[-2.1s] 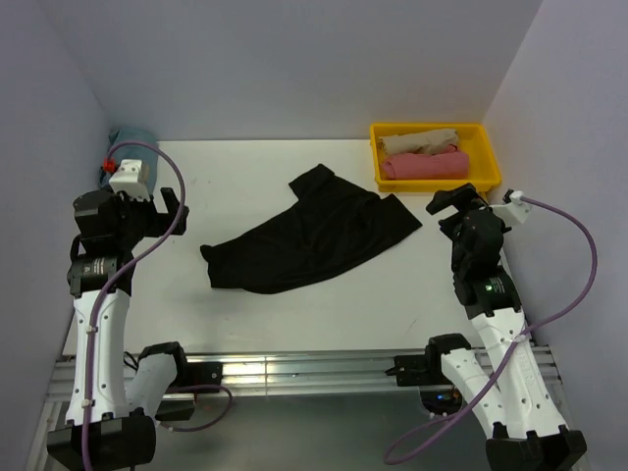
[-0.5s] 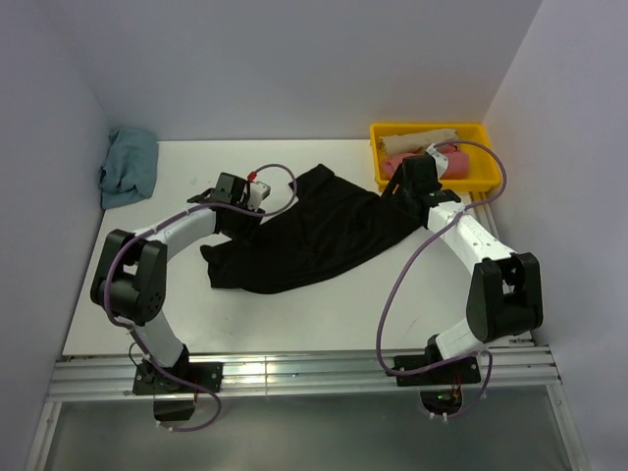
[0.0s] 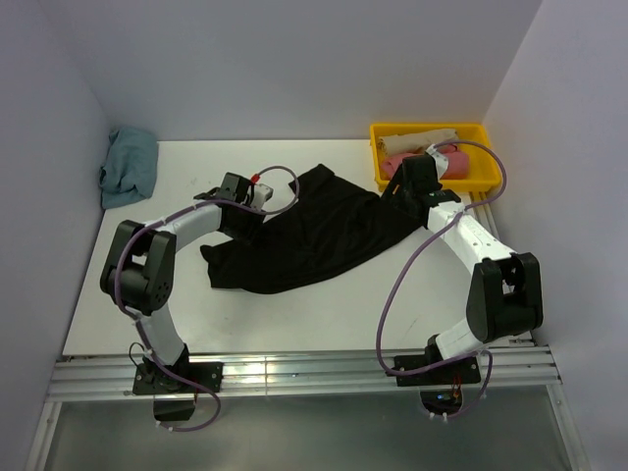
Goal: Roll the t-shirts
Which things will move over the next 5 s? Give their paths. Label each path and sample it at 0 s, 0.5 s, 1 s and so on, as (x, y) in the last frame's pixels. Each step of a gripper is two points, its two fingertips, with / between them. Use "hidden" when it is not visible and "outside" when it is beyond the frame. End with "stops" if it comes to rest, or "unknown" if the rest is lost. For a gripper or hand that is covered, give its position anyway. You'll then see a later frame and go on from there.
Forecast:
black t-shirt: (313, 235) (313, 235) (313, 235) (313, 235) (313, 235) (307, 225) (308, 201) (332, 194) (319, 184) (281, 147) (290, 176)
robot's left gripper: (243, 237)/(254, 243) (247, 242)/(251, 244) (249, 240)/(249, 240) (246, 244)/(246, 244) (247, 245)/(247, 245) (240, 235)/(240, 235) (197, 172)/(197, 172) (158, 138)/(158, 138) (191, 127)/(191, 127) (157, 114)/(157, 114) (176, 205)/(176, 205)
robot's right gripper: (388, 196)/(409, 207) (387, 200)/(409, 211) (385, 191)/(406, 200) (364, 201)/(383, 207) (363, 211)/(379, 215) (378, 207)/(378, 207) (445, 148)/(445, 148) (481, 110)/(481, 110) (378, 38)/(378, 38) (370, 53)/(370, 53) (385, 184)/(385, 184)

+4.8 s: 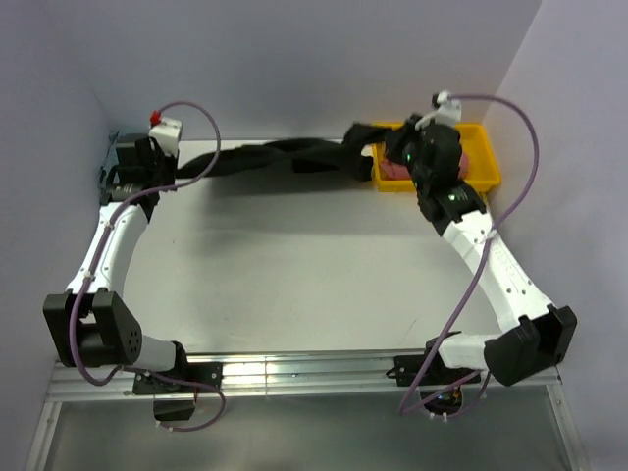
black t-shirt: (291, 157) (286, 216) (286, 220) stops
robot's left gripper: (168, 172)/(168, 172) (186, 263)/(190, 264) (186, 255)/(201, 262) (179, 265)/(197, 276) (166, 275)/(184, 283) (175, 254)/(191, 261) (206, 248)/(218, 254) (211, 246)/(224, 252) (218, 248)/(222, 250) (216, 244)/(216, 244) (210, 250)/(210, 250)
robot's right gripper: (389, 132)/(389, 132) (372, 259)/(372, 259) (366, 269)/(372, 273) (370, 276)/(377, 281) (361, 266)/(371, 272) (372, 281)/(372, 281) (375, 284)/(375, 284) (374, 284)/(374, 284) (374, 285)/(374, 285) (375, 284)/(375, 284) (377, 276)/(390, 286)

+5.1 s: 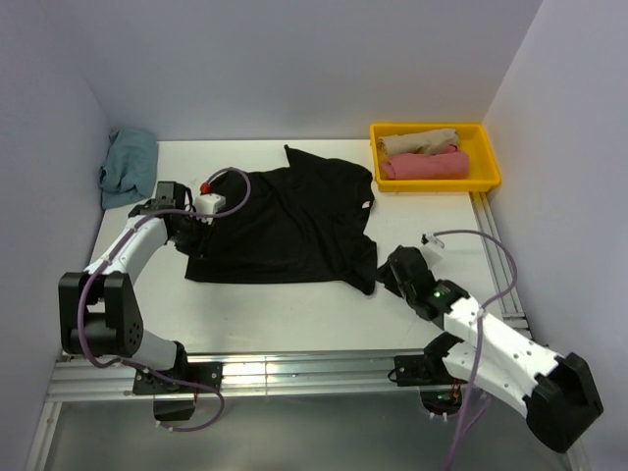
black t-shirt: (286, 223) (286, 224) (287, 224) (291, 227) (298, 232) (298, 233) (298, 233) (298, 233) (296, 225) (293, 206) (296, 191)
robot's left gripper: (209, 256)/(209, 256) (207, 264)/(207, 264) (206, 265)/(206, 265) (206, 264)/(206, 264) (205, 260)/(205, 260) (204, 261)/(204, 261) (203, 262)/(203, 262) (203, 262)/(203, 262) (198, 254)/(198, 254) (178, 207)/(178, 207) (143, 148)/(143, 148)
robot's right gripper: (379, 270)/(392, 279) (372, 236)/(384, 242) (368, 248)/(374, 250) (381, 262)/(381, 262) (387, 289)/(394, 294) (388, 273)/(402, 284) (394, 265)/(405, 276) (390, 268)/(396, 275) (401, 246)/(401, 246) (423, 199)/(423, 199) (450, 145)/(450, 145)

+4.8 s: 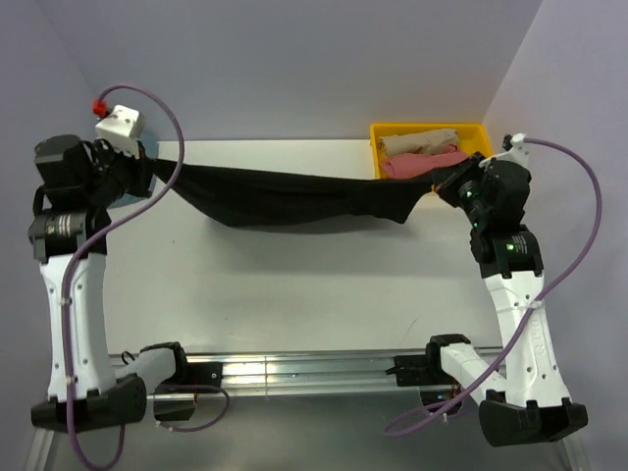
black t-shirt: (294, 195) (298, 185) (296, 173) (290, 112) (292, 155) (292, 216) (292, 225) (292, 221) stops
robot's left gripper: (157, 162)/(157, 162) (111, 127)/(111, 127) (154, 90)/(154, 90) (137, 69)/(137, 69) (147, 157)/(147, 157) (171, 274)/(171, 274) (170, 269)/(170, 269) (182, 238)/(182, 238) (187, 231)/(187, 231) (189, 229)/(189, 229) (181, 222)/(195, 224)
robot's right gripper: (435, 169)/(435, 169) (476, 105)/(476, 105) (418, 76)/(418, 76) (399, 43)/(399, 43) (389, 147)/(389, 147) (389, 257)/(389, 257) (395, 272)/(395, 272) (388, 245)/(388, 245) (386, 234)/(386, 234) (386, 238)/(386, 238) (381, 228)/(399, 240)

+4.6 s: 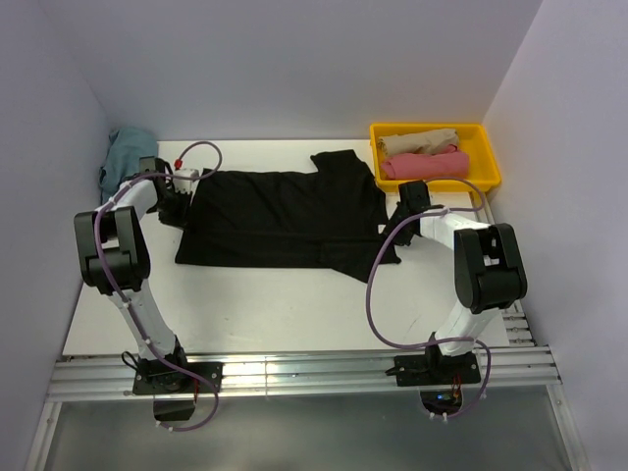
robot's left gripper: (189, 229)/(189, 229) (180, 220)/(195, 223) (176, 210)/(193, 214) (175, 209)/(191, 213) (178, 214)/(192, 217) (181, 216)/(195, 219) (185, 220)/(198, 223) (187, 221)/(200, 224) (190, 223)/(203, 227) stops
robot's right gripper: (384, 237)/(388, 239) (381, 227)/(400, 240) (381, 243)/(396, 253) (360, 272)/(371, 278) (364, 264)/(364, 264) (362, 220)/(362, 220) (361, 210)/(361, 210) (355, 203)/(366, 210) (359, 191)/(368, 196) (343, 212)/(356, 218) (339, 219)/(346, 221)

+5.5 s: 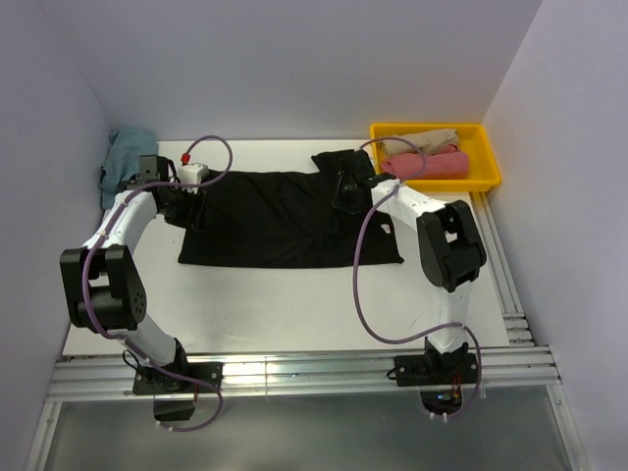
robot's left gripper: (193, 225)/(207, 228) (194, 225)/(207, 228) (195, 225)/(209, 229) (196, 225)/(209, 229) (197, 225)/(210, 229) (197, 225)/(210, 229) (188, 236)/(204, 240) (171, 253)/(191, 256) (181, 261)/(197, 262) (190, 263)/(192, 263) (188, 266)/(188, 266)
robot's right gripper: (333, 208)/(336, 209) (326, 211)/(336, 213) (347, 208)/(354, 211) (357, 207)/(359, 209) (364, 207)/(364, 207) (358, 196)/(370, 202) (372, 214)/(387, 221) (389, 254)/(407, 266) (389, 251)/(403, 264) (393, 257)/(396, 259) (398, 261)/(398, 261)

